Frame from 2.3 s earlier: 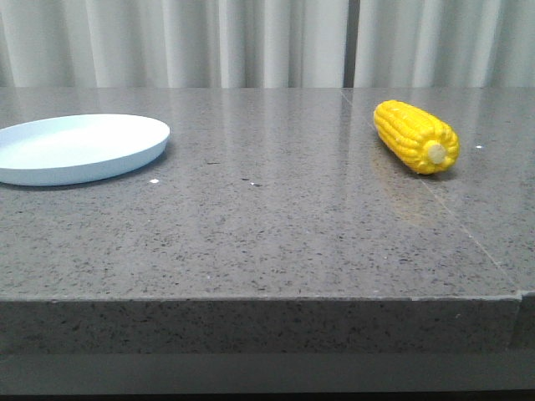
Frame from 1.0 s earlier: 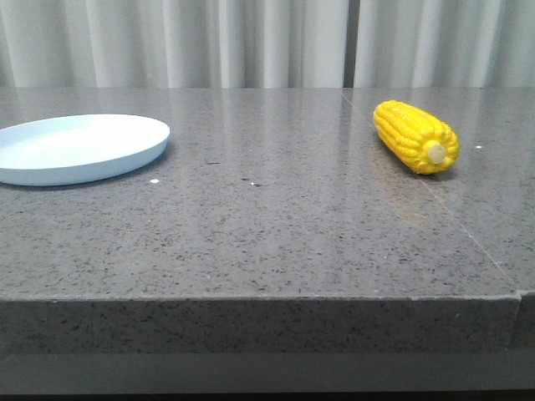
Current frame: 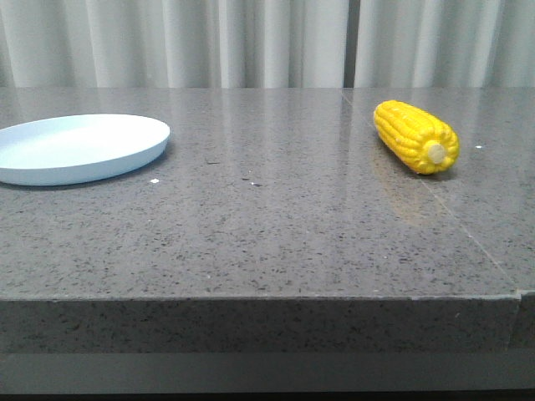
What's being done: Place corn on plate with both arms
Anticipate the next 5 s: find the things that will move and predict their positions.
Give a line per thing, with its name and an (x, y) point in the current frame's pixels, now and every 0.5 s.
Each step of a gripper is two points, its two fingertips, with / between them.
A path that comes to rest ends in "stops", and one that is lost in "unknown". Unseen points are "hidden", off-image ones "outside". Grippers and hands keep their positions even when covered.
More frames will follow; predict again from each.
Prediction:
light blue plate: (74, 149) (74, 149) (74, 149) (74, 149) (74, 149) (74, 149) (83, 144) (172, 115) (217, 137) (233, 160) (233, 160)
left gripper: outside outside outside outside (24, 137)/(0, 144) (15, 155)/(2, 161) (11, 141)/(2, 147) (95, 103)/(85, 107) (133, 97)/(108, 104) (73, 52)/(41, 57) outside

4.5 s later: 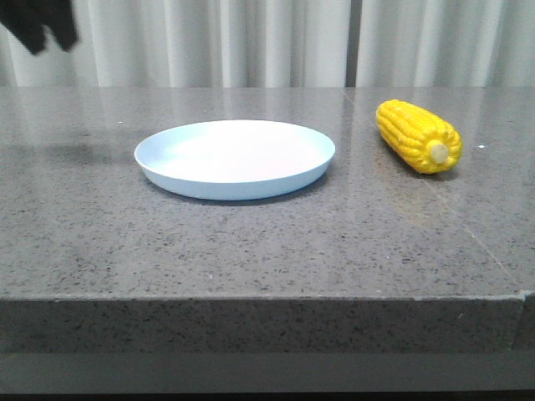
yellow corn cob: (416, 137) (416, 137) (416, 137) (416, 137) (416, 137) (416, 137) (421, 137) (403, 93) (322, 66) (261, 125) (232, 142)
right gripper: outside outside outside outside outside (384, 92)/(457, 109) (386, 120)/(449, 126) (368, 94)/(424, 90) (288, 68)/(344, 62) (226, 128)/(281, 123) (210, 53)/(277, 71)

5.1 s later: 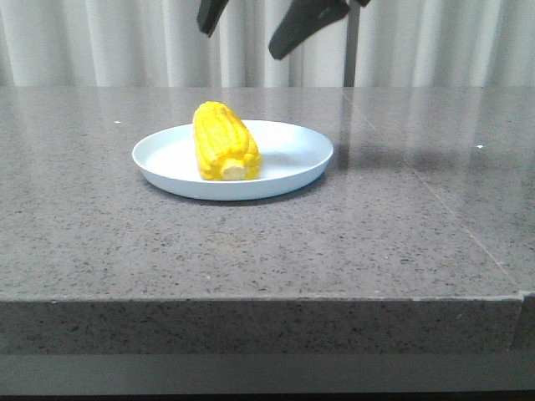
right gripper: (206, 34)/(276, 58) (261, 12)/(326, 39) outside outside outside outside outside outside outside outside outside

